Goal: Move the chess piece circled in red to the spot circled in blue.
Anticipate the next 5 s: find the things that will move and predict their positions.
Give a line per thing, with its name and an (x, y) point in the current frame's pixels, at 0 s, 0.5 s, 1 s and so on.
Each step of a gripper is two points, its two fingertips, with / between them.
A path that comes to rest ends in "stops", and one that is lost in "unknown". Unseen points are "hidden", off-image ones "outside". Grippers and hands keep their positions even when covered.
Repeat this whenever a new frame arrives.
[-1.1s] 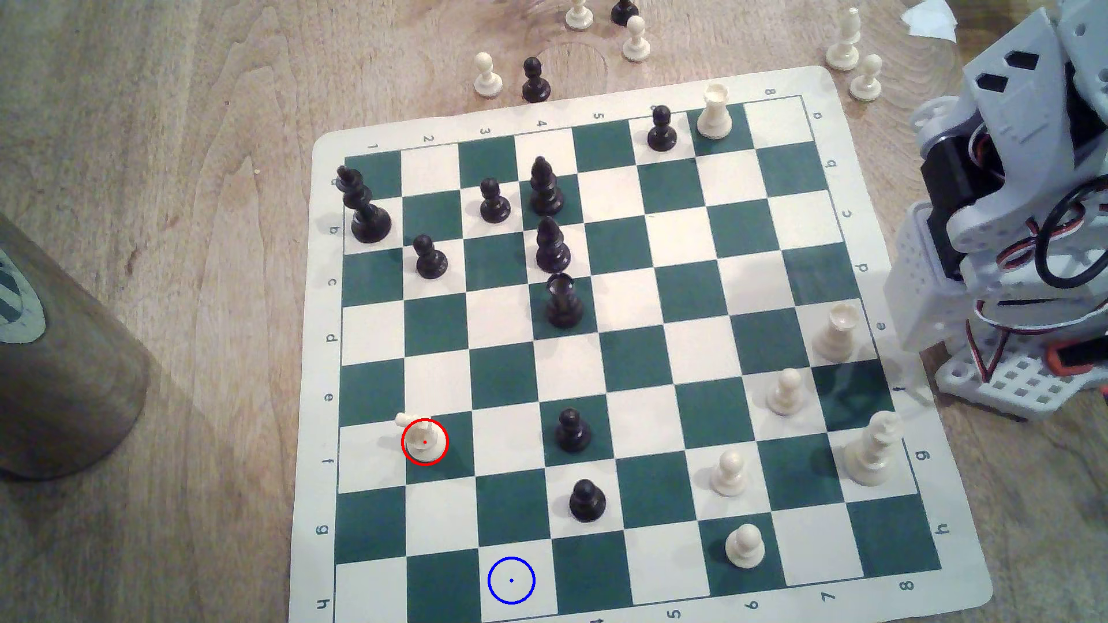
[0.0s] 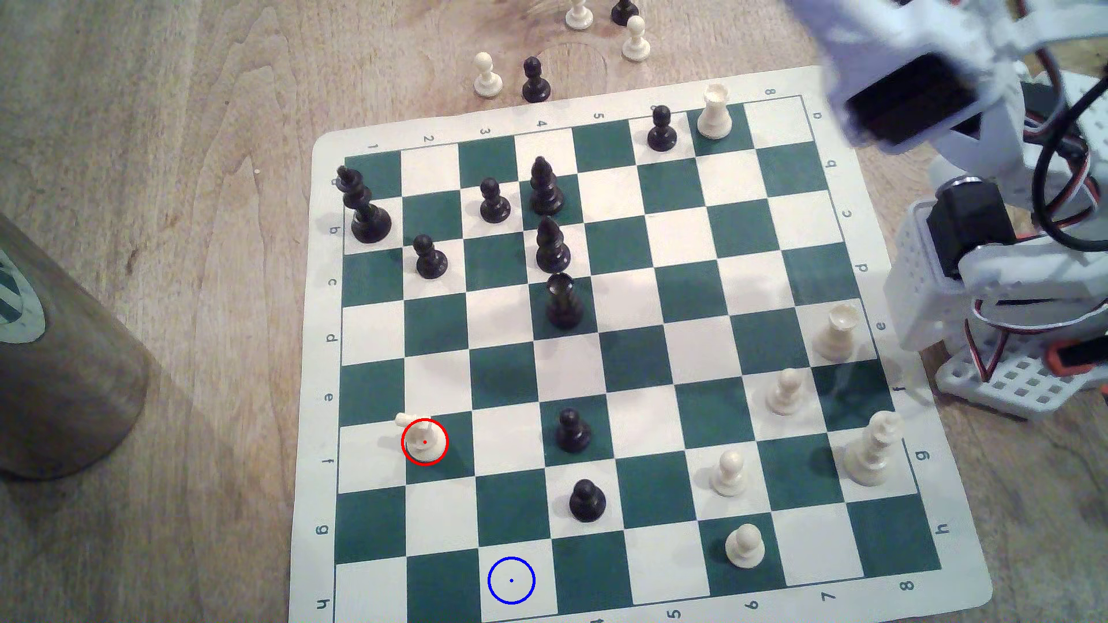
white chess piece: (422, 438) (422, 438) (422, 438) (422, 438) (422, 438) (422, 438) (422, 438) (457, 462) (499, 493) (542, 523) (542, 560)
gripper: outside (466, 256)/(466, 256) (479, 382)/(479, 381) (472, 465)/(469, 432) (423, 461)/(423, 425) (402, 450)/(404, 420) (411, 456)/(413, 428) (403, 467)/(403, 461) (398, 499)/(398, 492) (535, 561)/(533, 554) (537, 596)/(534, 589)

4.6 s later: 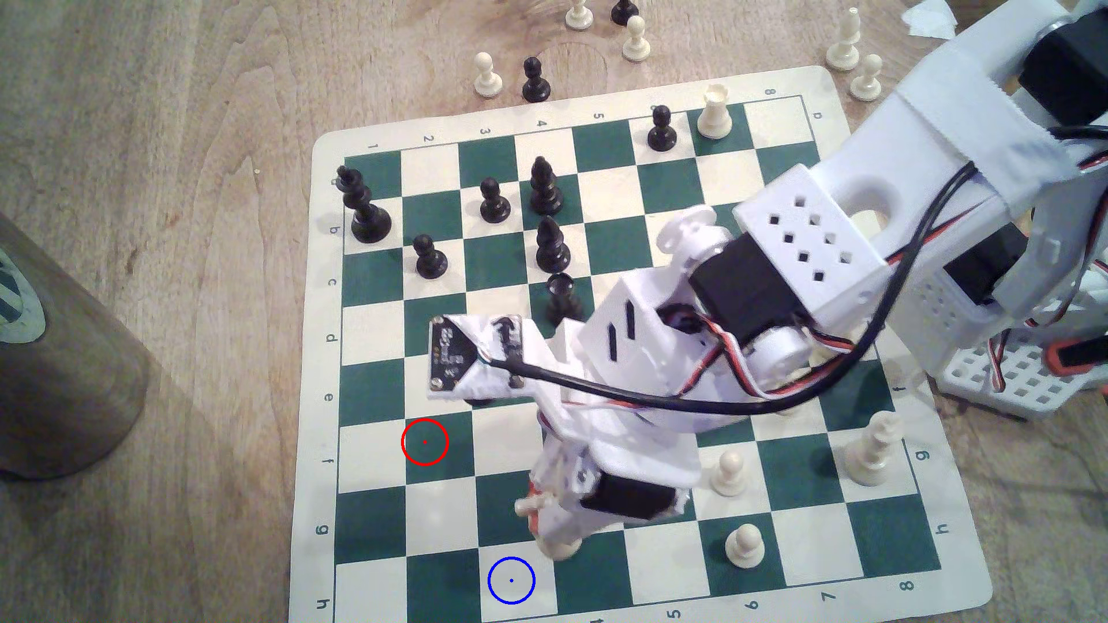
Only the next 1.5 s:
white chess piece: (551, 530) (540, 567) (521, 574) (507, 573)
gripper: (540, 562)/(538, 556) (546, 600)/(544, 593) (498, 601)/(497, 595) (496, 602)/(494, 596)

